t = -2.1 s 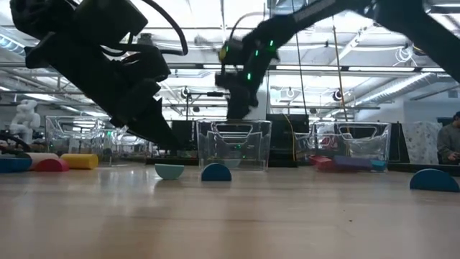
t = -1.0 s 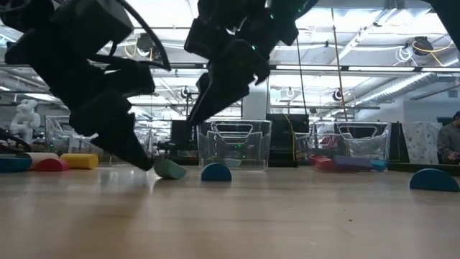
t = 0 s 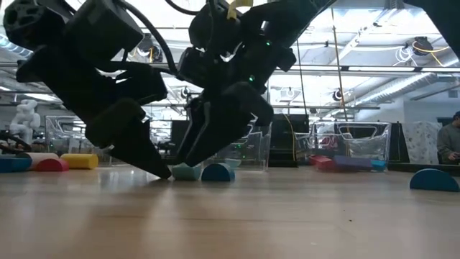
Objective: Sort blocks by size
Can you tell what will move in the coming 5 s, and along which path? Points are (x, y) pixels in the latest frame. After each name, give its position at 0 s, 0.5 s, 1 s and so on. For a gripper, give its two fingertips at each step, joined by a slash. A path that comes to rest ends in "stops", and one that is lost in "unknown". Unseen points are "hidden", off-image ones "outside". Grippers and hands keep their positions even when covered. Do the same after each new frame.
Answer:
pale green half-round block: (186, 172) (189, 172) (193, 171) (195, 171) (195, 171) (202, 155) (223, 108) (230, 118) (231, 149) (232, 158) (233, 161)
blue half-round block: (218, 173) (218, 173) (233, 173) (233, 173) (233, 173) (248, 173) (288, 173) stops
robot's left gripper: (166, 176)/(167, 179) (172, 172)/(175, 174) (175, 169)/(178, 170) (176, 168)/(179, 169) (176, 166)/(180, 168) (175, 167)/(179, 169) (174, 168)/(177, 171) (176, 168)/(180, 170) (172, 171)/(177, 174) stops
robot's right gripper: (191, 161)/(183, 157) (195, 165)/(193, 162) (207, 172)/(207, 171) (196, 166)/(194, 163) (195, 183)/(191, 178) (202, 178)/(200, 176) (217, 94)/(216, 96) (223, 119)/(226, 121) (222, 151)/(226, 153) (223, 146)/(227, 149) (231, 140)/(238, 143)

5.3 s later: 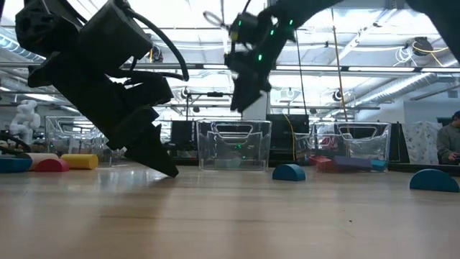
blue half-round block: (288, 173) (288, 173) (288, 173) (288, 173) (288, 173) (288, 173) (265, 139) (236, 105) (235, 112) (236, 149) (239, 163)
robot's left gripper: (171, 173)/(175, 175) (167, 173)/(171, 176) (171, 170)/(176, 173) (175, 168)/(181, 170) (173, 170)/(179, 173) (173, 171)/(179, 173) (173, 171)/(179, 173) (174, 169)/(180, 172) (174, 169)/(180, 172) (205, 126)/(212, 122) (209, 119)/(215, 114)
robot's right gripper: (233, 110)/(239, 112) (254, 93)/(258, 97) (292, 124)/(290, 126) (284, 143)/(275, 143) (280, 158)/(286, 164) (283, 179)/(290, 178) (285, 173)/(288, 173) (229, 97)/(232, 99) (230, 110)/(233, 112) (235, 149)/(238, 150) (231, 148)/(235, 150)

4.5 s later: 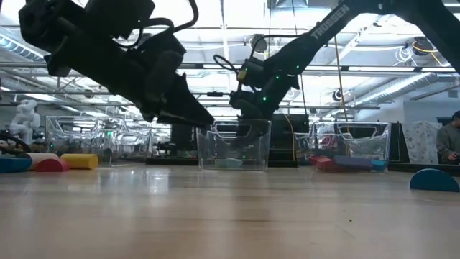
blue half-round block: (236, 151) (239, 164) stops
blue half-round block: (434, 181) (434, 181) (434, 181) (434, 181) (434, 181) (432, 180) (426, 177) (421, 175) (406, 175) (382, 177) (382, 177)
robot's left gripper: (206, 125)/(213, 121) (208, 119)/(215, 114) (206, 120)/(212, 115) (203, 121)/(208, 117) (203, 121)/(207, 117) (203, 120)/(208, 117) (202, 122)/(207, 119) stops
robot's right gripper: (235, 149)/(238, 151) (231, 148)/(235, 150) (240, 118)/(242, 120) (292, 94)/(287, 98) (370, 118)/(364, 123) (398, 126)/(401, 133) (427, 166)/(425, 167) (434, 189)/(431, 185) (414, 180)/(413, 180) (410, 160)/(408, 159) (381, 152)/(366, 151)

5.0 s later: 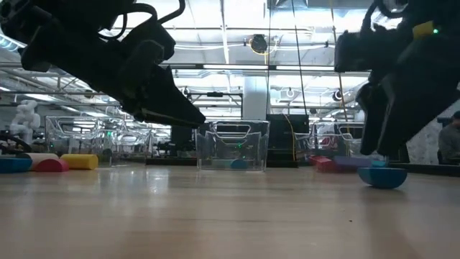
blue half-round block: (382, 177) (382, 177) (304, 131) (234, 90) (234, 110) (232, 145) (231, 156) (232, 161) stops
robot's left gripper: (199, 124)/(203, 119) (198, 125)/(203, 120) (198, 128)/(203, 124) (200, 131)/(205, 131) (198, 141)/(203, 142) (195, 151)/(201, 153) (196, 151)/(201, 153) (191, 154)/(197, 155) (182, 156)/(187, 157) (183, 153)/(190, 153) (181, 155)/(188, 156)
robot's right gripper: (381, 152)/(366, 151) (386, 183)/(372, 176) (326, 151)/(322, 148) (228, 91)/(230, 91) (231, 109)/(235, 111) (227, 146)/(233, 146) (224, 146)/(231, 147) (234, 108)/(242, 108) (280, 90)/(285, 91) (357, 117)/(352, 119) outside

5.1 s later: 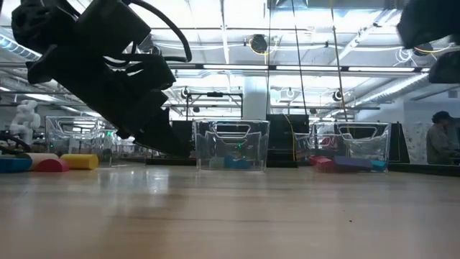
bright green block: hidden hidden hidden hidden (356, 126) (280, 121) (232, 132) (227, 155) (225, 163) stops
robot's left gripper: (181, 156)/(188, 157) (181, 156)/(187, 157) (181, 156)/(188, 157) (184, 155)/(191, 156) (186, 153)/(193, 154) (186, 153)/(193, 154) (189, 153)/(196, 155) (190, 156)/(197, 158) stops
robot's right gripper: outside outside outside outside (308, 104)/(302, 104) (232, 94)/(234, 95) (222, 133)/(224, 135) (219, 146)/(224, 148) (263, 103)/(267, 104) (371, 65)/(372, 71) outside

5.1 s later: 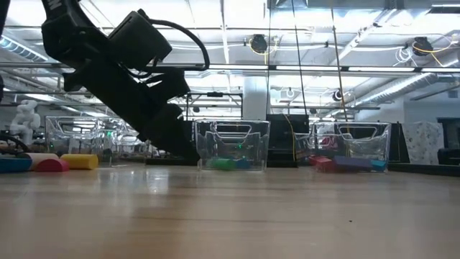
red half-round block: (52, 165) (52, 165) (52, 165) (52, 165) (52, 165) (52, 165) (52, 165) (65, 165) (100, 161) (148, 135) (176, 112)
robot's left gripper: (193, 156)/(199, 159) (194, 156)/(198, 159) (193, 157)/(199, 159) (181, 149)/(186, 151) (95, 144)/(92, 147) (72, 146)/(66, 151) (51, 163)/(46, 168) (55, 165)/(52, 168) (98, 165)/(98, 165) (147, 137)/(147, 130) (184, 110)/(184, 100)
robot's right gripper: outside outside outside outside (431, 142)/(404, 124) (368, 149)/(344, 140) (359, 146)/(338, 138) (335, 137)/(322, 129) (252, 103)/(256, 107) (245, 96)/(246, 98) (223, 67)/(225, 59)

